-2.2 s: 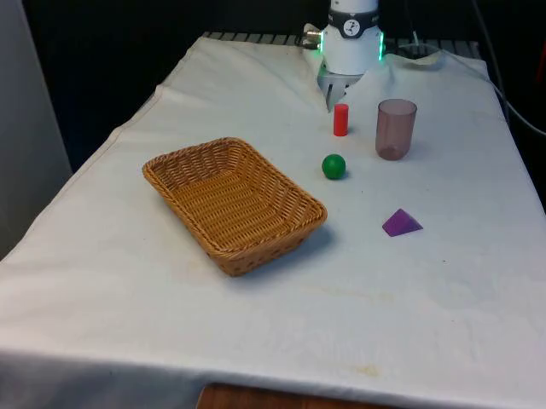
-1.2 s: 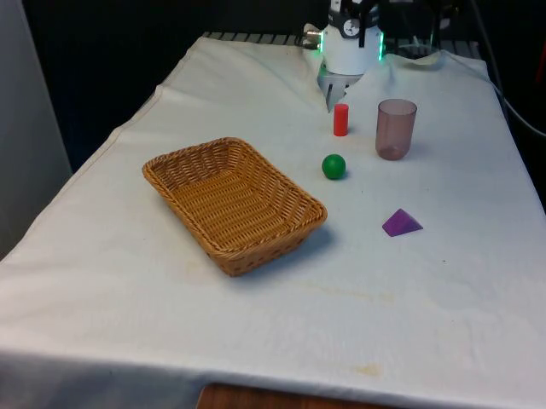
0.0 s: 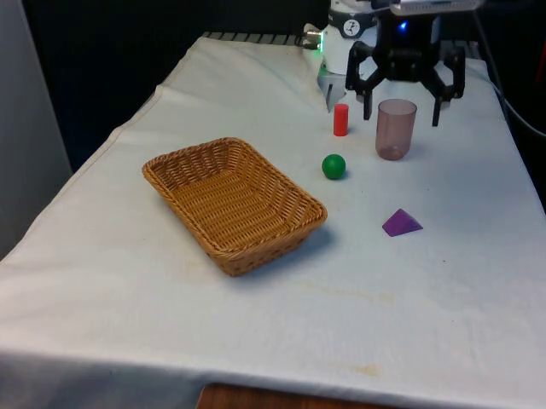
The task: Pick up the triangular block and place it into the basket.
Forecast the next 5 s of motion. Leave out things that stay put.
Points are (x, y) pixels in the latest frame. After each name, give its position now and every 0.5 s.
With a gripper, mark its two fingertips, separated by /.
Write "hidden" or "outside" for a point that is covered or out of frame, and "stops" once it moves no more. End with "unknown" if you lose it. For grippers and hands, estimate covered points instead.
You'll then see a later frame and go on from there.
purple triangular block: (402, 223) (402, 223) (402, 223) (402, 223) (402, 223) (402, 223) (402, 223) (402, 223) (402, 223) (402, 226) (402, 211)
black two-finger gripper: (367, 119)/(434, 126) (369, 146)/(433, 156) (364, 172)/(424, 187) (361, 193)/(417, 213) (364, 201)/(418, 223) (369, 203)/(422, 226) (374, 203)/(426, 229) (377, 205)/(427, 232) (379, 207)/(428, 235) (391, 219)/(415, 234) (393, 206)/(412, 218)

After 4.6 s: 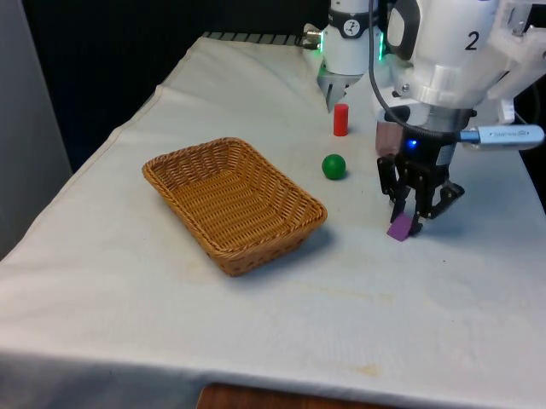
purple triangular block: (402, 227) (402, 207) (399, 186) (380, 163) (352, 145) (314, 138) (273, 145) (242, 169) (230, 192) (226, 195) (225, 197)
black two-finger gripper: (393, 222)/(411, 233) (393, 203)/(412, 214) (390, 183)/(410, 194) (371, 160)/(391, 171) (343, 142)/(363, 154) (305, 135)/(326, 146) (265, 142)/(283, 153) (235, 166)/(251, 176) (224, 188)/(240, 199) (219, 191)/(248, 213) (215, 177)/(250, 203)

